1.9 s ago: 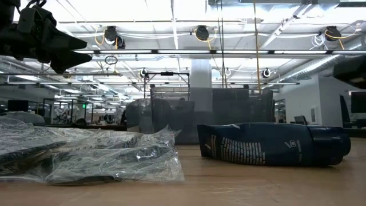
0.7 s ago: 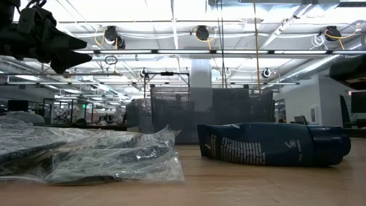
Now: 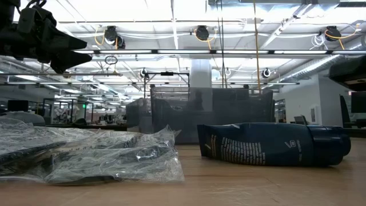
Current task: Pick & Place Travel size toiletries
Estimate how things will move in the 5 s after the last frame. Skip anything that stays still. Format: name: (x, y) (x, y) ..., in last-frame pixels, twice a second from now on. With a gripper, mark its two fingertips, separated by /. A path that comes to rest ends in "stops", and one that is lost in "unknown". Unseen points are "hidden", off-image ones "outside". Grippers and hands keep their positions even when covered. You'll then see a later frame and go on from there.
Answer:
small white and red tube: hidden hidden (351, 26) (324, 30) (279, 35) (235, 41) (227, 55) (226, 64) (225, 70) hidden hidden
robot's right gripper: outside outside outside (326, 32)/(317, 36) (273, 40)/(268, 42) (239, 43)/(239, 45) (231, 53)/(232, 54) (232, 62)/(234, 62) (223, 64)/(224, 65) (204, 75)/(205, 76) (203, 101)/(204, 101)

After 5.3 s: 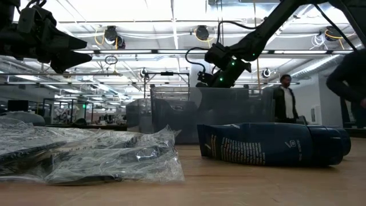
robot's right gripper: (205, 104)/(206, 104) (205, 104)/(206, 104) (205, 104)/(206, 104) (203, 104)/(207, 104) (200, 80)/(203, 81) (208, 54)/(210, 56) (239, 43)/(238, 47) (270, 36)/(264, 41) (296, 33)/(286, 40) (297, 26)/(285, 34) (326, 86)/(293, 93)

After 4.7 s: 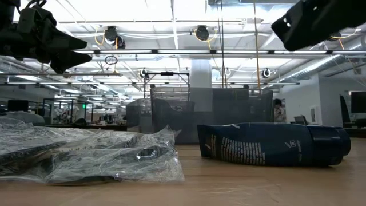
dark blue tube: hidden hidden hidden hidden hidden hidden hidden (281, 88) (279, 35) (270, 14) (244, 43)
robot's right gripper: (303, 43)/(285, 52) (332, 106)/(297, 110) (321, 137)/(293, 133) (320, 140)/(300, 136) (320, 140)/(297, 136) (303, 139)/(282, 135) (304, 142)/(290, 139) (309, 101)/(295, 103) (311, 45)/(297, 53) (295, 30)/(283, 37) (267, 51)/(261, 55)

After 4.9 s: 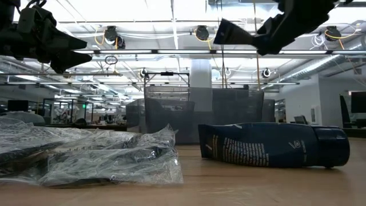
dark blue tube: (244, 38) (241, 66) (242, 79) (242, 88) hidden hidden hidden hidden hidden hidden hidden
robot's right gripper: (271, 47)/(263, 52) (261, 68)/(257, 69) (254, 79)/(254, 79) (258, 88)/(259, 87) (264, 97)/(265, 95) (259, 95)/(261, 94) (259, 95)/(261, 94) (252, 91)/(253, 92) (245, 37)/(240, 45) outside (287, 43)/(260, 58)

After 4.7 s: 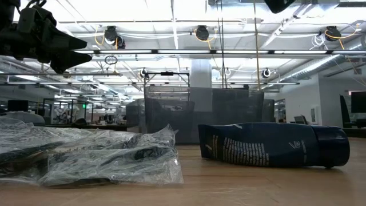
dark blue tube: (274, 145) (274, 145) (265, 144) (259, 144) (258, 142) (255, 95) (263, 41) (261, 9) (246, 23) (237, 57) (239, 87)
robot's right gripper: outside (296, 99)/(270, 99) (283, 135)/(260, 129) (277, 149)/(262, 143) (275, 148)/(263, 144) (274, 115)/(263, 116) (283, 63)/(270, 69) (281, 25)/(269, 33) (259, 34)/(251, 38) (245, 60)/(242, 60) (247, 86)/(247, 85)

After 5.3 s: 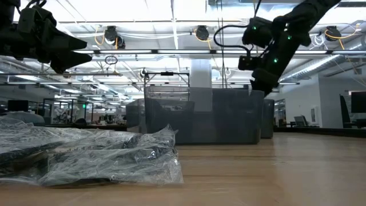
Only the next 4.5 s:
robot's left gripper: (93, 57)/(88, 46) (93, 57)/(88, 46) (93, 57)/(88, 45) (93, 58)/(88, 46) (93, 57)/(88, 45) (93, 57)/(88, 45) (93, 57)/(88, 46) (94, 47)/(88, 32) (93, 40)/(87, 22) (94, 45)/(88, 28)
robot's right gripper: (249, 99)/(250, 99) (253, 104)/(254, 104) (254, 105)/(255, 104) (254, 105)/(255, 104) (241, 85)/(242, 85) (262, 42)/(262, 42) (275, 46)/(275, 46) (280, 47)/(280, 47) (283, 52)/(283, 52) (287, 46)/(287, 46)

